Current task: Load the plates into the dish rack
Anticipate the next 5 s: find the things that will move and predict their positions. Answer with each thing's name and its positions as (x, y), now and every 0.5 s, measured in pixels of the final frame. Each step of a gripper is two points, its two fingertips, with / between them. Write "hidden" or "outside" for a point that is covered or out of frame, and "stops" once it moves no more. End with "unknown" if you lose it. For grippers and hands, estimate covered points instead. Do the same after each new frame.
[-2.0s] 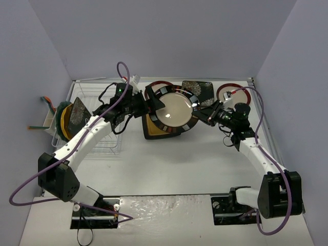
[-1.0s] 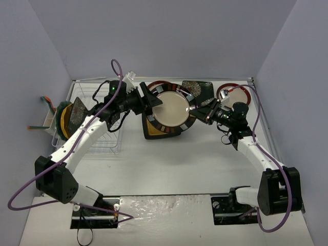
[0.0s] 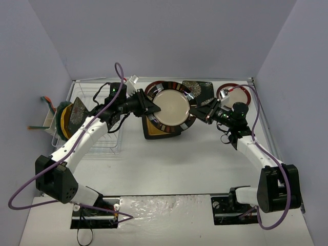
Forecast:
round cream plate with dark striped rim: (171, 107) (160, 112) (112, 103) (84, 110) (84, 117) (85, 122) stops
robot's left gripper: (158, 110)/(160, 109) (149, 115)/(151, 115) (95, 102)/(98, 102) (71, 107)/(74, 108) (74, 113)/(77, 113) (75, 116)/(80, 117) (70, 113)/(88, 115) (63, 111)/(87, 108) (82, 122)/(102, 118) (93, 124)/(110, 119) (114, 123)/(129, 118)
robot's right gripper: (189, 110)/(189, 111) (187, 109)/(194, 115) (189, 113)/(198, 118) (188, 114)/(198, 118) (188, 114)/(198, 118) (188, 115)/(197, 119) (183, 118)/(194, 122) (175, 123)/(187, 126) (172, 124)/(181, 125) (174, 124)/(175, 124) (178, 127)/(179, 128)

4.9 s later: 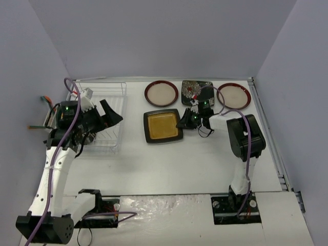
square yellow plate with black rim: (163, 126) (167, 124) (170, 120) (168, 108) (168, 106) (166, 110) (134, 108) (98, 107) (87, 113) (89, 117) (90, 121)
robot's left gripper: (106, 124)/(122, 118) (123, 122)/(137, 114) (134, 123)/(147, 115) (145, 119)/(156, 109) (155, 110)/(159, 105) (156, 108)/(157, 107) (137, 106)/(139, 106) (84, 102)/(87, 103) (77, 104)/(80, 105) (82, 111)/(85, 112) (84, 115)/(86, 116)
robot's right gripper: (176, 127)/(178, 127) (180, 122)/(182, 122) (185, 114)/(186, 114) (185, 105)/(185, 106) (184, 104)/(184, 105) (185, 108)/(186, 110) (189, 108)/(199, 114) (191, 110)/(202, 115) stops

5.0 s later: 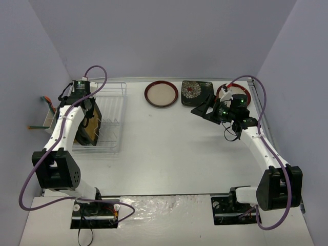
square dark floral plate: (197, 94) (197, 94) (197, 94) (197, 94) (197, 94) (197, 94) (197, 94) (200, 106) (195, 110) (180, 108) (166, 118)
robot's left gripper: (84, 115)/(86, 116) (81, 112)/(88, 113) (71, 107)/(90, 107) (72, 115)/(95, 112) (82, 124)/(103, 121) (83, 124)/(104, 121) (84, 124)/(105, 121) (94, 120)/(113, 116) (118, 118)/(134, 114) (130, 112)/(146, 108) (137, 112)/(151, 110)
robot's right gripper: (192, 111)/(203, 116) (194, 110)/(205, 116) (202, 107)/(214, 116) (205, 107)/(215, 119) (204, 102)/(210, 113) (204, 98)/(207, 107) (206, 104)/(206, 106) (211, 114)/(211, 115) (209, 117)/(210, 118) (198, 109)/(198, 110) (185, 114)/(185, 114)

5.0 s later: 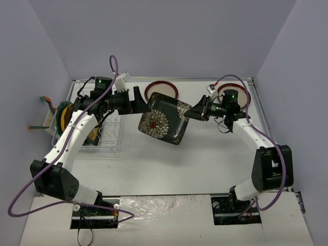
square dark floral plate: (166, 118) (164, 118) (164, 118) (155, 118) (117, 112) (90, 113) (94, 120) (97, 121) stops
robot's left gripper: (137, 112)/(151, 110) (144, 118)/(156, 117) (152, 116)/(154, 116) (149, 117)/(150, 117) (108, 104)/(110, 104) (79, 106)/(81, 107) (86, 113)/(88, 114) (90, 117)/(92, 118) (82, 113)/(94, 115) (76, 109)/(99, 108) (88, 129)/(109, 126)
robot's right gripper: (185, 114)/(185, 114) (183, 113)/(183, 114) (182, 113)/(183, 114) (181, 112)/(185, 116) (185, 109)/(192, 115) (186, 111)/(195, 116) (186, 112)/(195, 117) (186, 112)/(196, 117) (188, 111)/(198, 117) (182, 99)/(195, 105) (173, 93)/(184, 98)

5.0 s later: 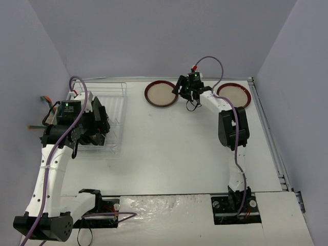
round cream plate with red rim: (161, 94) (161, 94) (166, 104) (176, 125) (179, 135) (178, 134) (177, 132) (176, 131) (174, 131) (175, 130) (172, 129)
robot's left gripper: (88, 129)/(109, 126) (91, 129)/(111, 127) (95, 129)/(115, 126) (106, 125)/(124, 121) (123, 126)/(139, 122) (134, 133)/(150, 129) (145, 140)/(159, 133) (154, 147)/(167, 137) (161, 139)/(169, 132) (164, 135)/(167, 132) (162, 131)/(164, 130)
robot's right gripper: (173, 93)/(183, 97) (173, 97)/(178, 99) (179, 102)/(180, 103) (194, 133)/(195, 133) (195, 139)/(199, 141) (194, 137)/(195, 137) (194, 135)/(195, 136) (191, 135)/(192, 136) (189, 137)/(190, 138) (190, 136)/(191, 139) (193, 126)/(203, 139)

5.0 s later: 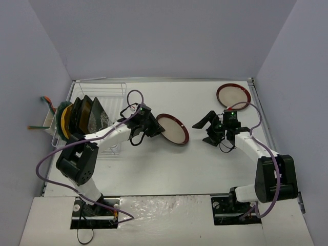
round cream plate with red rim: (172, 129) (159, 116) (114, 101) (103, 114) (102, 114) (100, 113) (99, 114) (102, 118) (105, 122) stops
robot's left gripper: (162, 131)/(164, 130) (147, 115)/(150, 114) (93, 98)/(97, 98) (95, 108)/(98, 109) (94, 109)/(98, 110) (93, 108)/(97, 109) (91, 108)/(94, 109) (95, 114)/(98, 114) (98, 118)/(101, 118) (94, 116)/(102, 118) (88, 107)/(105, 109)
robot's right gripper: (193, 126)/(203, 139) (199, 116)/(212, 126) (200, 116)/(213, 126) (201, 117)/(215, 126) (202, 118)/(215, 128) (202, 119)/(215, 128) (202, 119)/(215, 129) (202, 120)/(215, 129) (203, 120)/(216, 130) (203, 120)/(217, 130) (215, 115)/(227, 128)

